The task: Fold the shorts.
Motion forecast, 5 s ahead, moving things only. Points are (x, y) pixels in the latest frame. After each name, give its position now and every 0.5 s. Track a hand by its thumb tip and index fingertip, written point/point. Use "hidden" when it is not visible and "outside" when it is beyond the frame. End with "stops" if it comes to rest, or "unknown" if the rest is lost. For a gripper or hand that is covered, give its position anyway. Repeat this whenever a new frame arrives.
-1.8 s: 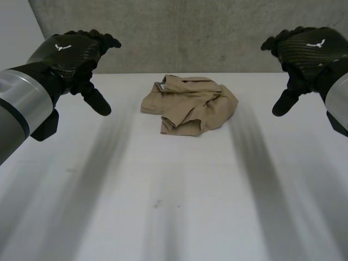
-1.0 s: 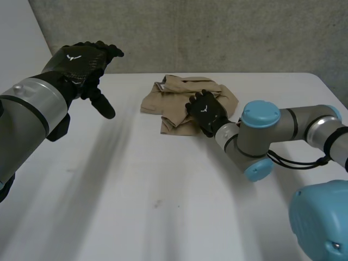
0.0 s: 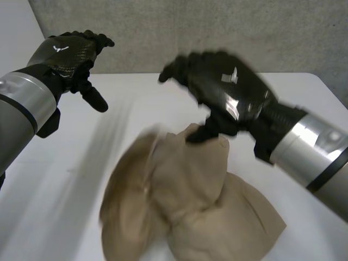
khaki shorts: (188, 204) (186, 209) (186, 209) (186, 210) (186, 210) (186, 211) (185, 208) (185, 203) (186, 196) (185, 200) (184, 202)
left robot hand: (104, 109)/(114, 45) (119, 182)/(125, 130) (122, 220)/(124, 165) (118, 215)/(119, 161) (118, 215)/(119, 161) (117, 215)/(118, 161) (116, 214)/(117, 160) (115, 211)/(116, 163) (115, 202)/(117, 184) (119, 200)/(122, 192) (124, 189)/(127, 180)
right robot hand: (189, 140)/(162, 80) (247, 136)/(225, 89) (204, 141)/(182, 113) (197, 101)/(188, 90) (195, 135)/(177, 112) (193, 150)/(179, 135) (191, 138)/(182, 129) (191, 120)/(187, 115) (205, 110)/(200, 104) (212, 123)/(201, 108) (212, 134)/(188, 105)

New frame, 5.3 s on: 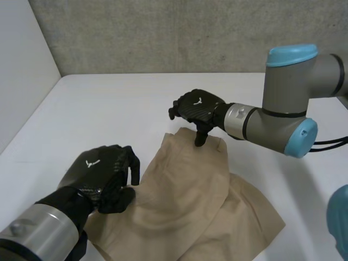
khaki shorts: (184, 204) (181, 206) (175, 179) (170, 152) (169, 145) (169, 148) (168, 144) (165, 142) (159, 142) (157, 120) (169, 138)
left robot hand: (132, 192)/(135, 184) (125, 182)/(130, 174) (122, 180)/(127, 172) (119, 177)/(124, 170) (116, 165)/(121, 158) (113, 143)/(117, 137) (116, 135)/(119, 129) (107, 149)/(109, 143) (92, 170)/(92, 163) (71, 126)/(70, 116) outside
right robot hand: (198, 144)/(172, 117) (184, 150)/(173, 140) (205, 161)/(196, 152) (226, 173)/(220, 164) (232, 192)/(223, 173) (225, 213)/(212, 179) (218, 204)/(208, 183) (223, 185)/(217, 173) (230, 168)/(225, 158) (273, 80)/(266, 73) (288, 42)/(280, 35)

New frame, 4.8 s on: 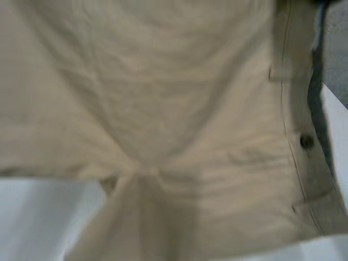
khaki shorts: (163, 111) (177, 177) (178, 149) (177, 149) (176, 149) (176, 149) (175, 149) (175, 149) (176, 148) (183, 165) (193, 185)
left robot hand: outside (102, 84)/(102, 76) (123, 74)/(125, 23) (124, 156)/(129, 113) (128, 177)/(132, 143) (132, 198)/(134, 174) (135, 214)/(136, 198) (133, 214)/(136, 201) (131, 214)/(135, 203) (107, 212)/(111, 201) (78, 209)/(82, 197)
right robot hand: (322, 1)/(314, 0) (237, 102)/(229, 88) (234, 88)/(223, 50) (264, 159)/(247, 125) (260, 159)/(246, 133) (256, 159)/(246, 141) (253, 158)/(246, 148) (254, 158)/(248, 149) (256, 159)/(250, 149) (283, 186)/(274, 178) (315, 221)/(302, 213)

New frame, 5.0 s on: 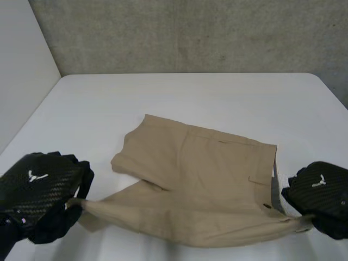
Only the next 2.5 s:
khaki shorts: (193, 185) (191, 165) (191, 153) (192, 154) (197, 152) (202, 151)
left robot hand: (78, 209)/(82, 197) (124, 121)/(127, 110) (148, 108)/(151, 88) (150, 110)/(154, 89) (151, 114)/(158, 84) (152, 119)/(163, 79)
right robot hand: (315, 221)/(302, 213) (283, 158)/(274, 146) (268, 137)/(257, 113) (256, 146)/(250, 119) (272, 135)/(267, 102) (288, 125)/(284, 86)

